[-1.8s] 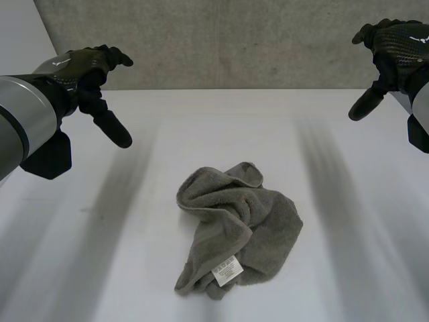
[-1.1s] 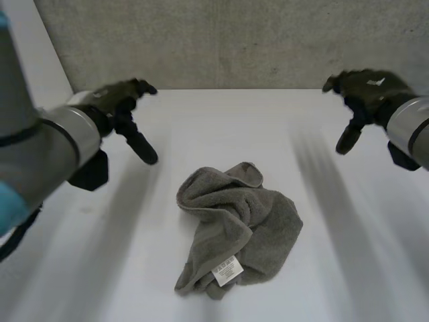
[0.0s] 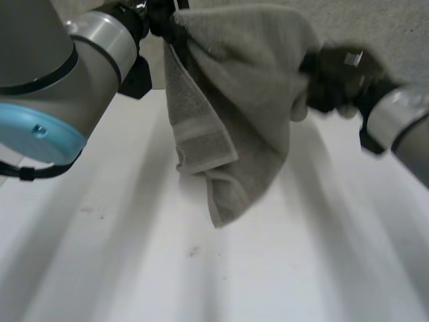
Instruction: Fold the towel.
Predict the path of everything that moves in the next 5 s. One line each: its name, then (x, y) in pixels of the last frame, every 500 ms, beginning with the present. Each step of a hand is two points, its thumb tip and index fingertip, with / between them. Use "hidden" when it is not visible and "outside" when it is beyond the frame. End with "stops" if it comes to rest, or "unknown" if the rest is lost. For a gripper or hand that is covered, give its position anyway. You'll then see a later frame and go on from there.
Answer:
gray towel: (235, 102) (235, 191) (232, 209) (232, 209) (232, 209) (232, 209) (232, 209) (230, 208) (227, 207) stops
left hand: (181, 35)/(185, 13) (170, 181)/(181, 166) (158, 223)/(168, 209) (147, 240)/(164, 177) (149, 247)/(168, 176) (152, 251)/(174, 186) (157, 235)/(174, 191) (149, 198)/(160, 182) (133, 187)/(143, 172) (134, 185)/(143, 171) (138, 178)/(148, 163)
right hand: (314, 101)/(302, 70) (309, 177)/(281, 121) (279, 218)/(249, 168) (264, 221)/(244, 193) (267, 219)/(249, 191) (274, 218)/(255, 183) (287, 222)/(265, 177) (297, 223)/(273, 170) (281, 215)/(258, 174) (262, 215)/(245, 189) (262, 215)/(247, 193)

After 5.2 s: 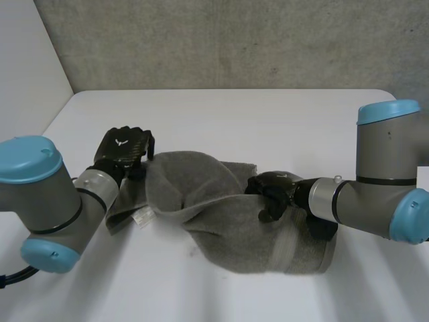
gray towel: (226, 210) (226, 207) (227, 205) (227, 202) (230, 198) (231, 197) (232, 199) (235, 180) (238, 155) (234, 119) (221, 67)
left hand: (141, 175)/(151, 158) (152, 231)/(171, 175) (171, 244)/(191, 177) (166, 221)/(177, 162) (124, 198)/(124, 147) (114, 228)/(124, 179) (114, 222)/(123, 185) (98, 183)/(108, 154) (78, 138)/(90, 116) (73, 101)/(84, 85) (90, 77)/(98, 66)
right hand: (263, 217)/(249, 194) (263, 199)/(249, 175) (264, 190)/(249, 166) (267, 184)/(252, 161) (273, 175)/(260, 153) (278, 174)/(266, 151) (278, 179)/(266, 157) (312, 142)/(298, 127) (354, 95)/(338, 89) (352, 73)/(336, 67) (287, 88)/(270, 70)

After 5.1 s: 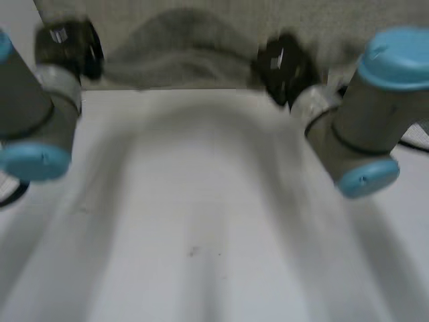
gray towel: (218, 57) (206, 182) (209, 183) (204, 182) (190, 177) (211, 137) (220, 109) (222, 113) (220, 161) (217, 168) (225, 177)
left hand: (94, 72)/(101, 62) (119, 196)/(125, 183) (107, 186)/(114, 173) (101, 178)/(107, 164) (78, 158)/(86, 144) (52, 117)/(60, 103) (58, 58)/(67, 45) (77, 64)/(85, 52) (101, 174)/(108, 162) (94, 189)/(101, 177) (84, 207)/(93, 194)
right hand: (273, 91)/(257, 70) (278, 191)/(256, 173) (312, 207)/(294, 169) (299, 209)/(278, 182) (287, 205)/(270, 182) (338, 104)/(320, 82) (352, 46)/(337, 27) (343, 66)/(330, 50) (311, 190)/(296, 173) (323, 211)/(308, 196) (364, 211)/(348, 195)

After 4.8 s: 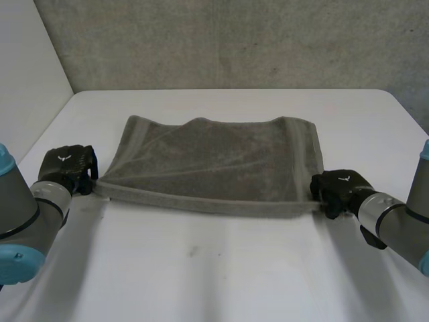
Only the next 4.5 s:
gray towel: (216, 168) (240, 190) (243, 147) (241, 130) (230, 153) (220, 176) (219, 177) (219, 178) (219, 178) (220, 172)
left hand: (87, 190)/(95, 178) (79, 233)/(91, 219) (87, 141)/(98, 132) (95, 110)/(105, 97) (100, 170)/(114, 138) (105, 231)/(122, 179) (98, 233)/(116, 192) (91, 235)/(109, 205) (101, 229)/(114, 204) (97, 209)/(109, 193)
right hand: (330, 212)/(316, 196) (414, 211)/(395, 195) (395, 115)/(378, 96) (378, 81)/(363, 61) (366, 140)/(351, 121) (353, 199)/(339, 182) (350, 204)/(335, 187) (347, 209)/(332, 192) stops

